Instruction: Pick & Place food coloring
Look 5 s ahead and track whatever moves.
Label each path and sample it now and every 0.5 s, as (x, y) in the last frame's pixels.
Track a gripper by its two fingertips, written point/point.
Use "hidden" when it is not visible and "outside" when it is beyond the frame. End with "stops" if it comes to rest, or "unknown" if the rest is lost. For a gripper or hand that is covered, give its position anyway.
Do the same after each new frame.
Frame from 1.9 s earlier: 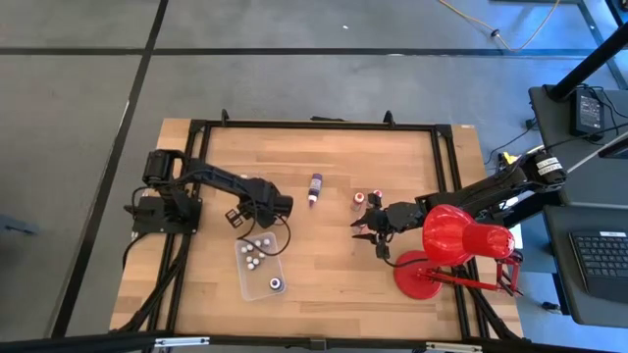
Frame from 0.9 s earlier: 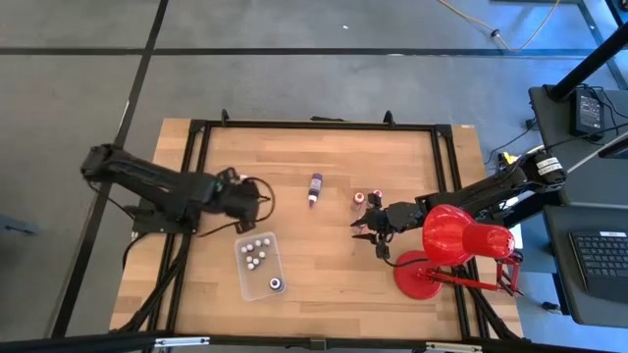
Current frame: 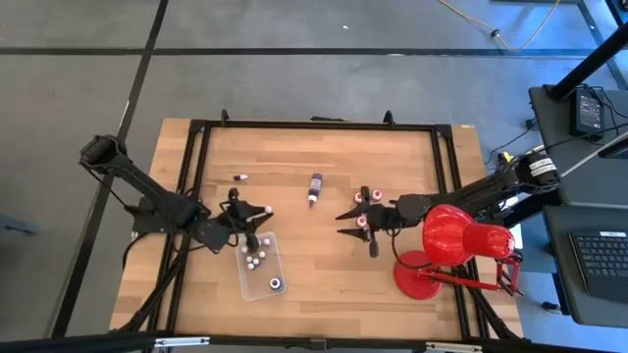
small white-capped food coloring bottle: (268, 210) (285, 223) (287, 230) stops
robot's left gripper: (272, 209)/(273, 213) (289, 222)/(289, 227) (292, 230)/(292, 235) (292, 230)/(293, 235) (293, 228)/(293, 233) (293, 228)/(293, 233) (293, 228)/(293, 232) (293, 230)/(293, 235) stops
robot's right gripper: (337, 231)/(335, 220) (298, 236)/(297, 224) (288, 235)/(288, 223) (288, 234)/(288, 227) stops

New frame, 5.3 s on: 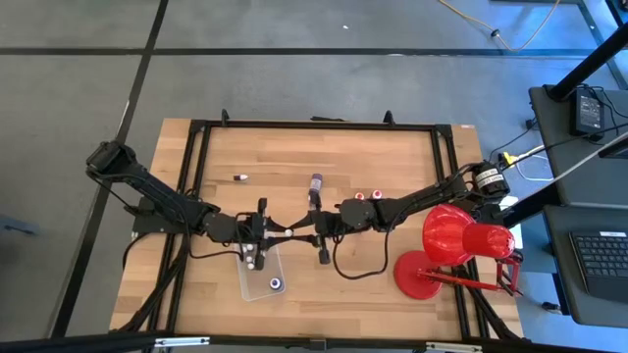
small white-capped food coloring bottle: (289, 233) (289, 233) (289, 231) (295, 232) (299, 235) (301, 239) (302, 241) (303, 242) stops
robot's left gripper: (294, 233)/(294, 238) (294, 232)/(294, 238) (293, 229)/(293, 238) (291, 233)/(290, 246) (290, 239)/(288, 252) (295, 228)/(293, 242) (296, 232)/(292, 242) (300, 237)/(293, 246) (309, 242)/(302, 251) (306, 245)/(303, 249) (306, 247)/(303, 250)
robot's right gripper: (288, 237)/(287, 228) (288, 235)/(287, 230) (288, 235)/(288, 230) (294, 234)/(294, 229) (300, 242)/(300, 237) (300, 243)/(300, 238) (300, 245)/(300, 240) (301, 247)/(301, 242) (303, 250)/(303, 245) stops

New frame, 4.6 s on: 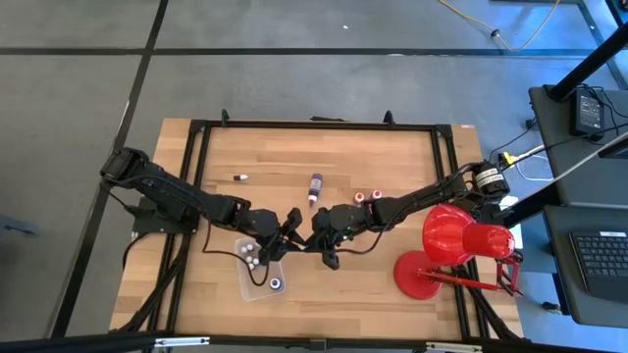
small white-capped food coloring bottle: (305, 245) (306, 246) (290, 240) hidden hidden hidden hidden hidden hidden (256, 249) (256, 249)
robot's left gripper: (306, 246)/(303, 250) (305, 247)/(302, 251) (295, 238)/(293, 243) (263, 236)/(263, 241) (256, 248)/(258, 252) (255, 246)/(256, 251) (256, 247)/(258, 252) (256, 246)/(258, 253) (251, 224)/(253, 231) (238, 186)/(241, 191) (244, 162)/(245, 168)
robot's right gripper: (304, 251)/(304, 247) (304, 253)/(303, 245) (314, 242)/(315, 226) (318, 239)/(320, 223) stops

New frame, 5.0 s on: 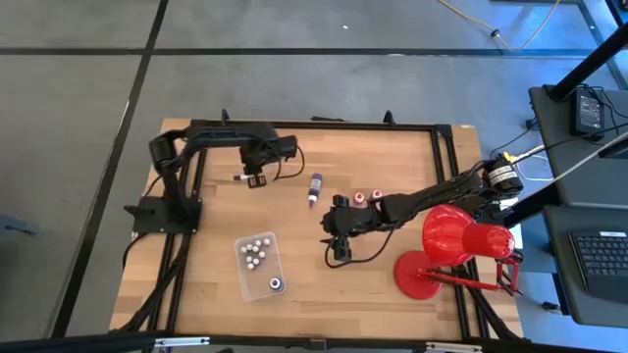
robot's left gripper: (244, 162)/(245, 168) (243, 175)/(245, 181) (247, 175)/(248, 180) (242, 175)/(244, 180) (241, 175)/(243, 180) (244, 174)/(246, 179) (243, 175)/(245, 180) (244, 178)/(246, 183) (241, 172)/(243, 177) (235, 171)/(236, 176) (235, 170)/(236, 176)

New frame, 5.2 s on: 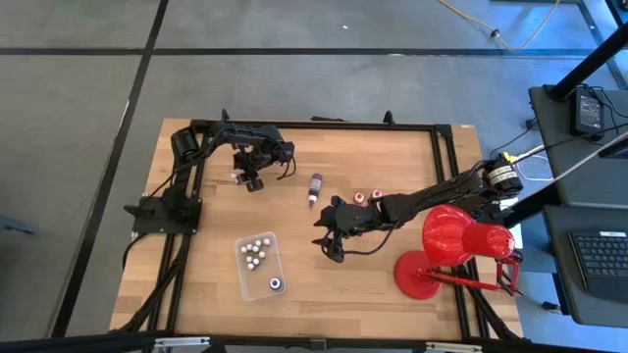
robot's left gripper: (234, 170)/(237, 177) (228, 169)/(231, 179) (239, 164)/(244, 174) (241, 161)/(249, 168) (230, 175)/(241, 178) (236, 165)/(247, 164) (231, 177)/(241, 175) (230, 179)/(239, 176) (232, 180)/(240, 178) (233, 177)/(237, 177) (244, 171)/(248, 171)
robot's right gripper: (312, 242)/(314, 226) (312, 242)/(314, 226) (315, 243)/(317, 227) (326, 243)/(327, 227) (327, 244)/(327, 228) (327, 247)/(328, 231) (327, 253)/(327, 237) (330, 262)/(328, 245) stops

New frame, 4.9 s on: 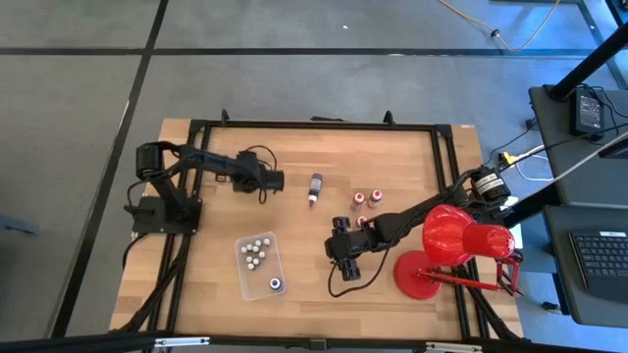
small dark food coloring bottle: hidden hidden (258, 188) (258, 190) (257, 187) (247, 183) (237, 184) (239, 186) (241, 188) stops
small blue food coloring bottle: (249, 259) (249, 259) (249, 260) (249, 270) stops
robot's left gripper: (239, 171)/(243, 171) (258, 183)/(262, 183) (258, 188)/(262, 189) (257, 190)/(261, 192) (257, 188)/(261, 190) (245, 182)/(249, 184) (236, 182)/(240, 185) (239, 185)/(242, 187) (241, 188)/(245, 190) stops
robot's right gripper: (331, 263)/(328, 246) (329, 263)/(327, 246) (324, 264)/(321, 247) (322, 264)/(319, 247) (321, 264)/(318, 247) (321, 264)/(319, 247) (318, 254)/(317, 237) stops

